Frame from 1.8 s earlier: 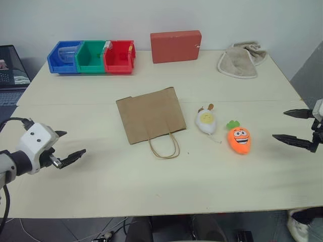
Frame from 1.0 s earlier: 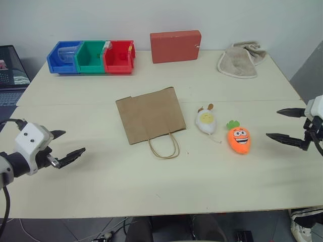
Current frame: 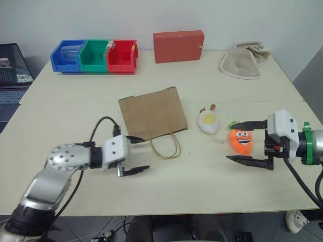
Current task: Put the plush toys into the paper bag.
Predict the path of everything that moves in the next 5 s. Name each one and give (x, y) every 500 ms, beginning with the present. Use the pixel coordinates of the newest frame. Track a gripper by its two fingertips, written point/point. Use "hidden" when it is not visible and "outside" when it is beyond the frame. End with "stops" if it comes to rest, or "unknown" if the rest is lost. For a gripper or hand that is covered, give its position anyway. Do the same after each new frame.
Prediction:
brown paper bag: (153, 115) (155, 115) (155, 114) (157, 111) (160, 110) (159, 106) (157, 104) (159, 104) (162, 105) stops
left gripper: (145, 140)/(150, 166) (160, 147)/(161, 157) (167, 140)/(167, 143) (170, 122)/(169, 125) (171, 104)/(170, 107) (162, 66)/(162, 69) (161, 62)/(160, 65) (167, 83)/(166, 86) (171, 93)/(170, 95) (172, 91)/(171, 94) (171, 95)/(170, 97)
right gripper: (229, 127)/(226, 156) (227, 132)/(224, 161) (218, 137)/(213, 159) (188, 133)/(186, 141) (166, 127)/(166, 129) (162, 127)/(161, 129) (160, 126)/(160, 128) (161, 122)/(160, 124) (204, 119)/(197, 140) (212, 121)/(207, 129) (218, 127)/(218, 133)

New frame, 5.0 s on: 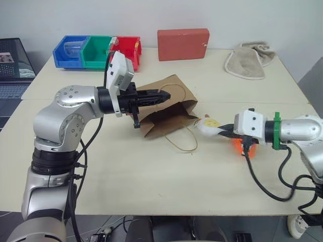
brown paper bag: (162, 105) (163, 107) (164, 109) (165, 109) (165, 109) (165, 109) (165, 109) (165, 109) (165, 109) (167, 109) (170, 108)
white fried-egg plush toy: (209, 126) (178, 121) (159, 119) (158, 120) (158, 119) (158, 119) (158, 120) (159, 120) (159, 121) (161, 122) (163, 122)
orange carrot plush toy: (244, 140) (244, 140) (245, 140) (245, 140) (241, 139) (218, 134) (192, 123) (172, 108) (171, 111) (173, 112) (176, 111)
left gripper: (171, 95)/(170, 97) (174, 92)/(174, 94) (177, 89)/(177, 92) (179, 89)/(178, 91) (178, 90)/(178, 92) (178, 88)/(177, 91) (178, 86)/(177, 89) (178, 86)/(178, 88) (179, 84)/(179, 86) (176, 78)/(176, 81) (171, 67)/(170, 70)
right gripper: (218, 127)/(218, 133) (182, 120)/(176, 124) (167, 110)/(159, 121) (207, 115)/(201, 137) (246, 135)/(243, 156) (226, 131)/(225, 145) (198, 120)/(199, 129) (176, 104)/(170, 116) (191, 106)/(184, 129) (207, 118)/(201, 138) (209, 123)/(205, 134)

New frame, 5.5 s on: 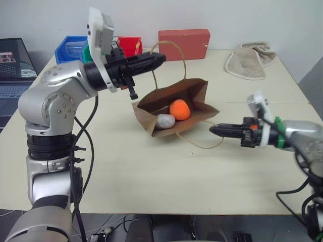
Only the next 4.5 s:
brown paper bag: (174, 107) (177, 112) (178, 115) (181, 115) (181, 114) (181, 114) (181, 114) (184, 114) (194, 126) (200, 133)
left gripper: (166, 56)/(165, 59) (164, 58)/(167, 62) (143, 65)/(154, 80) (135, 92)/(145, 111) (139, 103)/(148, 121) (145, 107)/(154, 127) (151, 107)/(165, 123) (159, 108)/(165, 115) (170, 117)/(172, 119) (170, 118)/(173, 129)
right gripper: (210, 128)/(209, 130) (210, 104)/(209, 106) (238, 84)/(231, 97) (235, 97)/(230, 124) (229, 104)/(226, 134) (227, 108)/(225, 138) (220, 109)/(217, 140) (221, 110)/(217, 141) (249, 108)/(239, 139) (264, 108)/(251, 139)

